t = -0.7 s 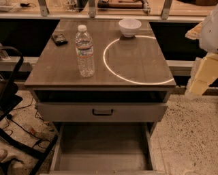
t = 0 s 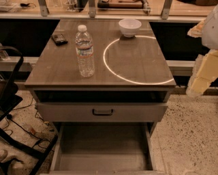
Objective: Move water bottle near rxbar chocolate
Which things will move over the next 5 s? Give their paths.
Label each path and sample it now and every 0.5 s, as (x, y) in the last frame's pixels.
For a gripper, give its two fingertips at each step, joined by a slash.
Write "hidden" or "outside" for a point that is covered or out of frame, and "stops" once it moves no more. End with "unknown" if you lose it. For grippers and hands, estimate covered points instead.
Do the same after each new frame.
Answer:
robot gripper with yellow fingers: (190, 94)/(189, 33) (184, 89)/(193, 37) (169, 79)/(185, 34) (150, 66)/(172, 28) (135, 62)/(159, 27) (119, 63)/(141, 30) (98, 67)/(118, 37) (86, 68)/(105, 40) (81, 63)/(95, 43) (78, 58)/(87, 46) (77, 58)/(85, 47)

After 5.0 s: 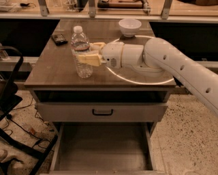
clear plastic water bottle: (82, 53) (80, 49) (79, 37) (78, 21) (78, 15) (75, 15) (71, 14) (68, 13) (69, 15) (71, 18) (70, 20)
robot gripper with yellow fingers: (77, 58)/(85, 47) (75, 53)/(83, 42) (73, 40)/(81, 30) (71, 22)/(79, 15) (71, 16)/(80, 9) (68, 16)/(77, 10) (64, 15)/(72, 9) (62, 14)/(69, 9) (63, 16)/(70, 10) (65, 19)/(72, 14) (64, 21)/(72, 15)

